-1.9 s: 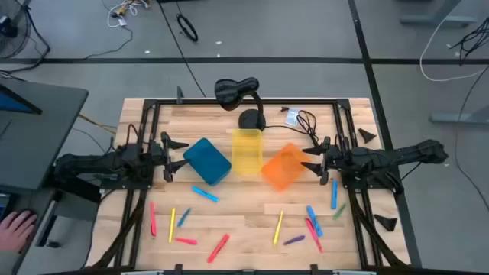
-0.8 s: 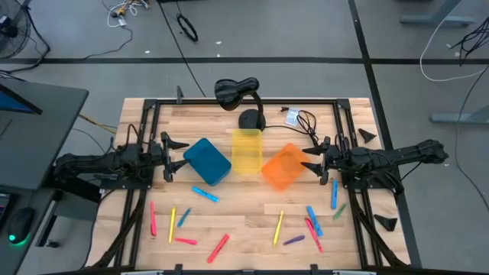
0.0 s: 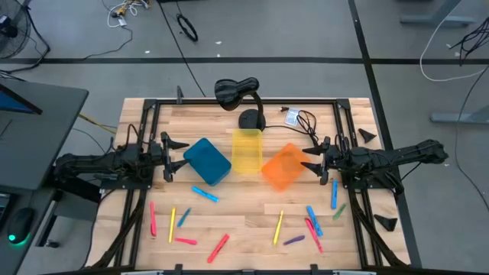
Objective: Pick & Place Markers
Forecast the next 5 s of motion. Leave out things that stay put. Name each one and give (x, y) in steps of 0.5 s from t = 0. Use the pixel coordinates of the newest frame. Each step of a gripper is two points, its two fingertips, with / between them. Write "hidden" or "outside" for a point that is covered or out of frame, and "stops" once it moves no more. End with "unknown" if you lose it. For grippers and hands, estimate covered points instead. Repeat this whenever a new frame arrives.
robot's right gripper: (301, 162)/(302, 151) (301, 162)/(302, 151) (301, 162)/(302, 151) (301, 162)/(302, 150) (303, 155)/(304, 145) (309, 137)/(315, 131) (301, 140)/(307, 139) (296, 159)/(305, 158) (305, 185)/(314, 180) (321, 207)/(332, 201) (330, 213)/(342, 208)

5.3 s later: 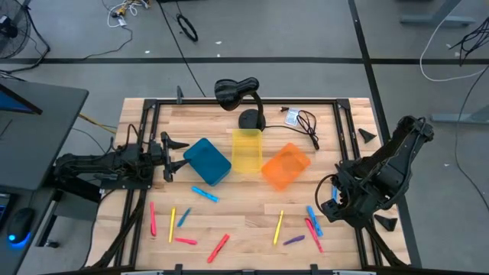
pink marker: (314, 235) (314, 235) (314, 235) (314, 235) (314, 235) (314, 235) (314, 235) (314, 234) (315, 231) (316, 224) (314, 218)
thick blue marker: (314, 221) (314, 221) (314, 221) (314, 221) (314, 221) (314, 221) (314, 221) (315, 220) (318, 219) (328, 218) (339, 216)
robot's right gripper: (330, 213)/(342, 208) (327, 217)/(339, 212) (320, 228)/(333, 222) (316, 241)/(329, 234) (314, 248)/(325, 241) (311, 253)/(323, 248) (312, 250)/(322, 246) (314, 250)/(317, 249) (316, 249)/(316, 249) (320, 241)/(320, 241) (316, 234)/(316, 234)

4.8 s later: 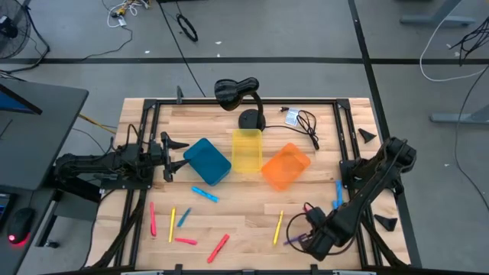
pink marker: (315, 221) (312, 214) (307, 205) (306, 197) (301, 185) (295, 170) (288, 165) (284, 163) (281, 164) stops
robot's right gripper: (317, 239)/(317, 239) (319, 224)/(319, 224) (321, 209)/(321, 209) (317, 196)/(317, 196) (311, 179)/(310, 179) (304, 161)/(304, 161) (296, 153)/(296, 153) (294, 154)/(293, 154) (292, 155)/(290, 153) stops

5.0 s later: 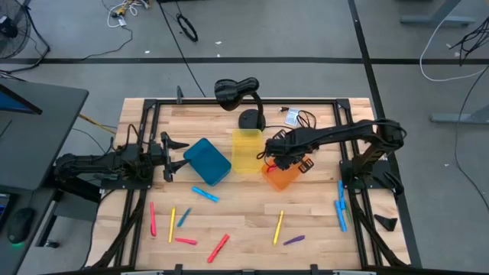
robot's right gripper: (291, 155)/(288, 151) (285, 150)/(283, 145) (282, 151)/(283, 146) (284, 163)/(286, 159) (284, 171)/(285, 167) (281, 187)/(280, 183) (276, 205)/(273, 201) (280, 217)/(275, 214) (281, 220)/(277, 218) stops

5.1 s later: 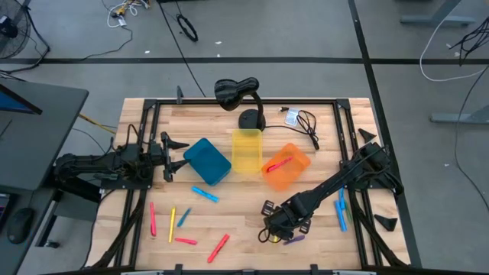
yellow marker: (280, 227) (283, 226) (284, 224) (286, 215) (290, 199) (293, 184) (287, 164) (282, 162) (283, 165) stops
robot's right gripper: (282, 223)/(278, 221) (281, 222)/(280, 221) (281, 221)/(281, 221) (288, 211)/(288, 211) (300, 197)/(300, 197) (295, 183)/(295, 183) (292, 161)/(292, 161) (288, 159)/(288, 159) (289, 162)/(289, 162) (289, 165)/(289, 165) (290, 166)/(289, 165)

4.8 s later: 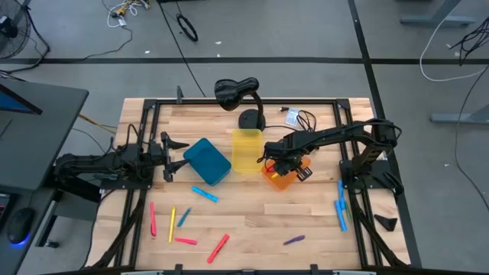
robot's right gripper: (289, 166)/(289, 166) (291, 167)/(288, 164) (291, 168)/(288, 163) (288, 165)/(289, 159) (286, 165)/(291, 162) (289, 178)/(294, 176) (299, 194)/(305, 192) (317, 208)/(322, 205) (333, 216)/(339, 213) (342, 218)/(349, 215) (337, 223)/(343, 220)

